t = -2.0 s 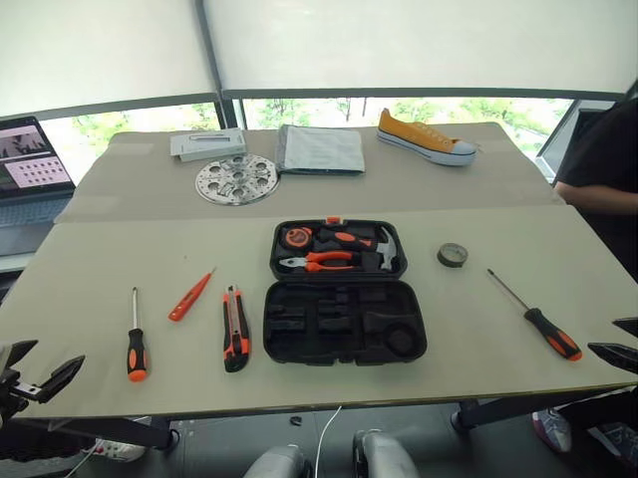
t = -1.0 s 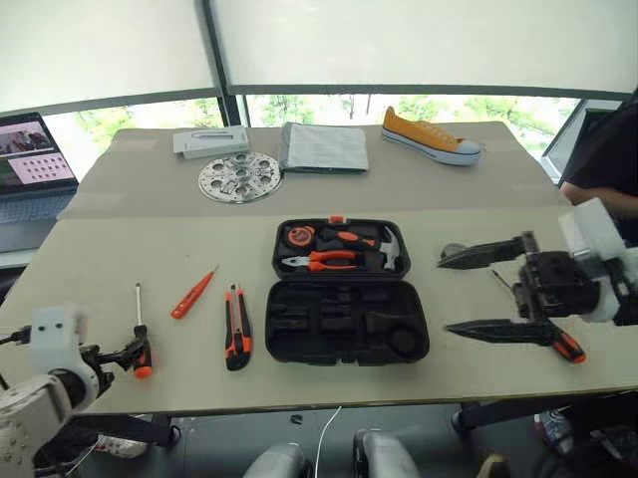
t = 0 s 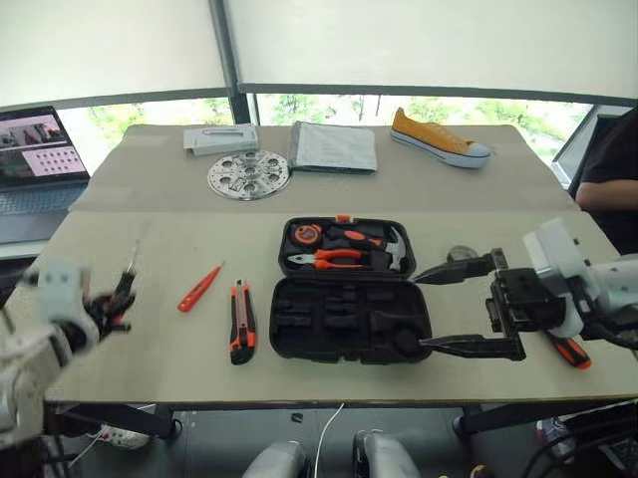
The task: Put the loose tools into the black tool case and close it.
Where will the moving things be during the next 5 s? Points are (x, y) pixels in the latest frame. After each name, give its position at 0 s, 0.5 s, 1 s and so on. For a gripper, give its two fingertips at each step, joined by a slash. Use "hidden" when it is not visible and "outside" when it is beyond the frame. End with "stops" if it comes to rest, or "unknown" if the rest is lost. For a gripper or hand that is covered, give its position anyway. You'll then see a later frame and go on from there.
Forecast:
black and orange screwdriver: (126, 284) (273, 283) (329, 283) (327, 286) (329, 284) (331, 284) (333, 293) (335, 304) (335, 301) (337, 299) (337, 294)
left gripper: (116, 296)/(135, 295) (255, 283)/(257, 291) (311, 278)/(304, 290) (307, 282)/(301, 294) (308, 282)/(302, 293) (311, 283)/(307, 296) (312, 289)/(308, 302) (313, 295)/(308, 309) (314, 290)/(309, 302) (315, 285)/(310, 294) (321, 290)/(316, 301)
right gripper: (413, 280)/(419, 343) (450, 286)/(441, 338) (467, 285)/(449, 332) (468, 279)/(449, 325) (462, 283)/(444, 329) (462, 283)/(442, 327) stops

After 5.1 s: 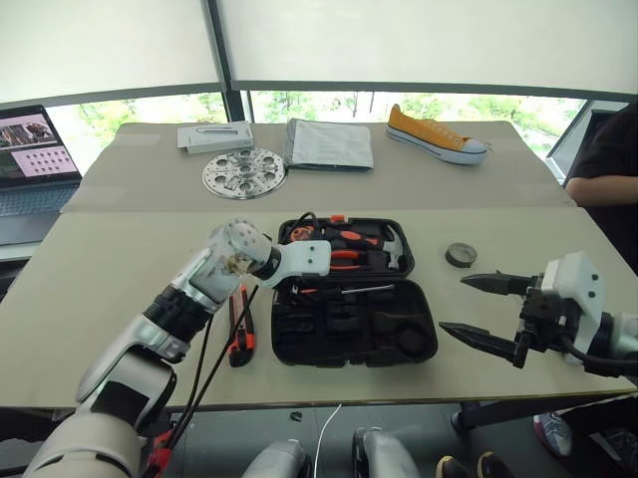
black and orange screwdriver: (337, 293) (337, 295) (337, 294) (338, 294) (338, 294) (336, 295) (332, 294) (328, 294) stops
black and orange screwdriver: (546, 323) (547, 324) (547, 324) (547, 324) (548, 324) (545, 322) (540, 317) (534, 313) (522, 298) (455, 239) (409, 267)
orange and black utility knife: (240, 324) (241, 324) (241, 324) (241, 324) (242, 322) (240, 323) (236, 326) (232, 328) (233, 328) (227, 331) (228, 331)
black tape roll: (461, 255) (461, 255) (461, 255) (461, 255) (462, 256) (459, 255) (453, 253) (447, 251) stops
black tool case: (351, 294) (351, 294) (351, 294) (351, 294) (352, 294) (350, 294) (345, 294) (340, 294) stops
left gripper: (323, 292)/(318, 303) (325, 291)/(320, 301) (327, 291)/(322, 302) (333, 291)/(328, 301) (341, 293)/(336, 301) (336, 285)/(331, 305) (323, 266)/(318, 308) (319, 268)/(307, 323) (313, 284)/(295, 339) (293, 281)/(277, 333) (280, 275)/(270, 327)
right gripper: (460, 281)/(439, 324) (460, 285)/(439, 328) (461, 286)/(440, 329) (461, 285)/(440, 327) (460, 284)/(438, 327) (496, 297)/(468, 332) (557, 320)/(520, 342) (583, 338)/(544, 352) (540, 308)/(517, 320) (478, 245)/(466, 263) (426, 269)/(420, 285)

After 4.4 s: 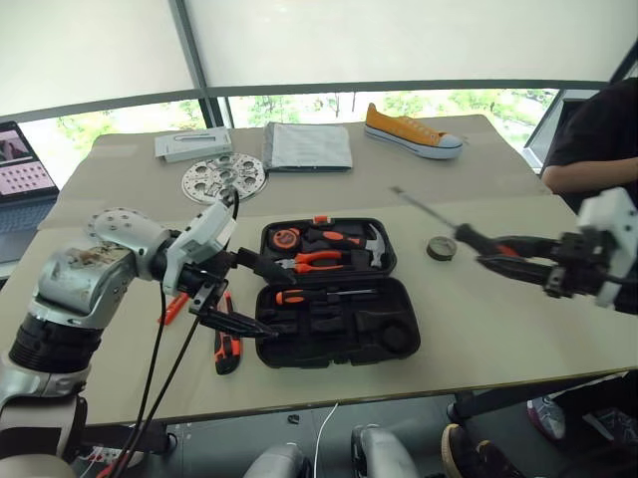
black and orange screwdriver: (465, 233) (418, 262) (372, 290) (351, 303) (344, 307) (344, 306) (356, 305) stops
orange voltage tester pen: (179, 301) (181, 299) (182, 297) (182, 297) (180, 299) (176, 301) (188, 295) (212, 290) (249, 281) (308, 302) (320, 315)
left gripper: (296, 282)/(278, 335) (283, 276)/(271, 328) (270, 271)/(264, 321) (265, 267)/(262, 315) (263, 266)/(262, 313) (234, 272)/(242, 313) (142, 294)/(174, 317) (173, 291)/(197, 308) (221, 281)/(230, 296) (284, 296)/(282, 308) (298, 308)/(295, 321)
right gripper: (488, 240)/(476, 259) (436, 264)/(429, 281) (384, 288)/(383, 303) (358, 296)/(359, 309) (346, 294)/(346, 305) (343, 284)/(344, 307) (366, 262)/(363, 312) (376, 274)/(372, 328) (388, 293)/(382, 349) (397, 308)/(389, 365) (399, 299)/(385, 353)

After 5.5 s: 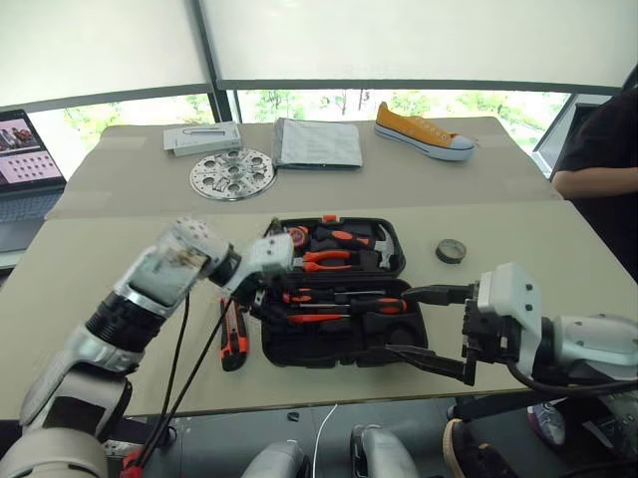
orange voltage tester pen: (316, 318) (317, 318) (316, 318) (307, 318) stops
left gripper: (296, 301)/(289, 324) (303, 309)/(300, 322) (313, 318)/(311, 324) (315, 302)/(314, 309) (314, 319)/(312, 326) (265, 309)/(272, 323) (197, 298)/(218, 322) (195, 293)/(229, 308) (215, 311)/(248, 320) (221, 318)/(249, 321) (219, 320)/(242, 324)
right gripper: (401, 294)/(385, 347) (399, 291)/(384, 343) (397, 288)/(382, 339) (396, 288)/(381, 339) (396, 288)/(381, 339) (385, 284)/(374, 336) (371, 278)/(366, 334) (364, 281)/(361, 337) (362, 288)/(354, 345) stops

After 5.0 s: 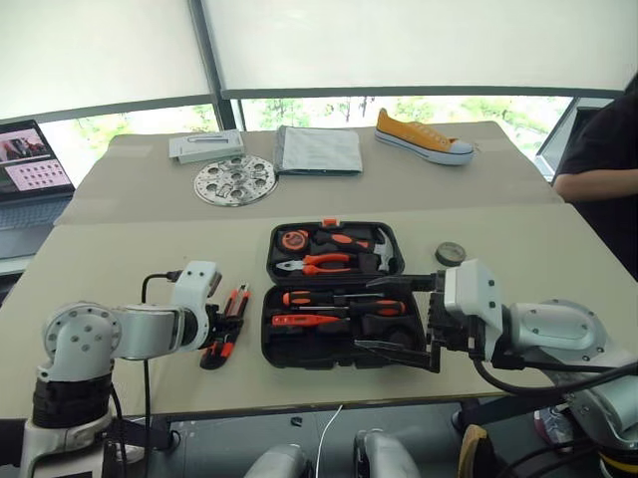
orange and black utility knife: (225, 329) (225, 277) (310, 324) (325, 346) (326, 345) (328, 345) (327, 344) (324, 343) (323, 345) (322, 343) (318, 343)
left gripper: (219, 320)/(242, 324) (226, 264)/(230, 284) (303, 317)/(302, 333) (326, 334)/(326, 357) (339, 323)/(334, 366) (327, 336)/(322, 352) (323, 337)/(319, 348) (322, 337)/(319, 348) (325, 335)/(322, 343) (334, 281)/(335, 310) (327, 221)/(327, 263)
right gripper: (365, 286)/(354, 343) (374, 305)/(368, 363) (390, 318)/(382, 375) (403, 312)/(388, 368) (402, 310)/(385, 363) (400, 308)/(383, 362) (399, 308)/(382, 361) (399, 308)/(382, 361) (400, 308)/(382, 361) (415, 295)/(394, 343) (473, 250)/(446, 285)

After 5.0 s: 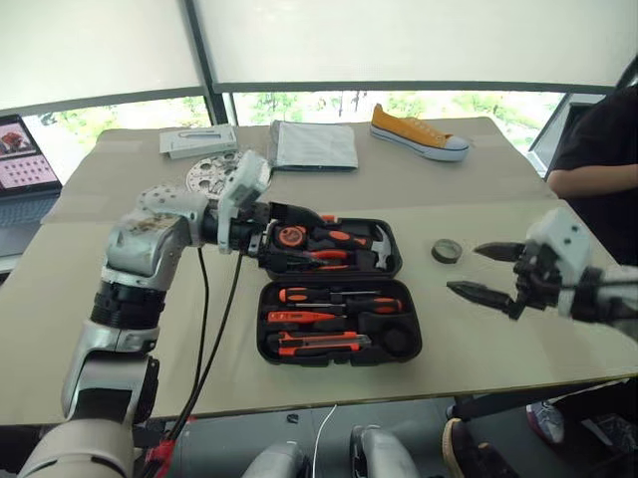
black and orange screwdriver: (326, 294) (327, 294) (324, 293) (326, 292) (328, 292) (329, 292) (328, 292) (329, 296) (329, 304) (327, 309) (326, 311)
black and orange screwdriver: (353, 305) (354, 305) (351, 304) (353, 302) (355, 303) (355, 304) (355, 304) (358, 307) (357, 317) (355, 323) (354, 325)
orange voltage tester pen: (301, 317) (302, 317) (300, 316) (303, 314) (306, 315) (305, 315) (304, 315) (306, 319) (304, 328) (302, 333) (300, 335)
orange and black utility knife: (318, 343) (319, 344) (317, 343) (319, 341) (322, 341) (322, 342) (321, 342) (324, 346) (322, 357) (318, 363) (316, 363)
black tape roll: (447, 251) (448, 251) (438, 261) (395, 319) (400, 334) (400, 337) (400, 337) (404, 339) (404, 352) (401, 360) (399, 363)
black tool case: (337, 294) (338, 293) (335, 292) (338, 291) (340, 292) (340, 292) (340, 292) (343, 295) (341, 304) (339, 309) (338, 311)
left gripper: (327, 221)/(327, 263) (320, 246)/(318, 293) (315, 250)/(313, 299) (315, 283)/(303, 334) (317, 279)/(303, 329) (308, 268)/(302, 318) (254, 293)/(254, 298) (262, 310)/(262, 316) (270, 293)/(270, 299) (279, 268)/(279, 274) (282, 253)/(282, 259)
right gripper: (473, 250)/(446, 285) (452, 242)/(433, 267) (437, 254)/(426, 269) (389, 325)/(381, 339) (396, 330)/(397, 356) (398, 313)/(405, 347) (435, 307)/(434, 311) (421, 306)/(422, 313) (417, 295)/(418, 302) (409, 274)/(410, 281) (398, 262)/(399, 268)

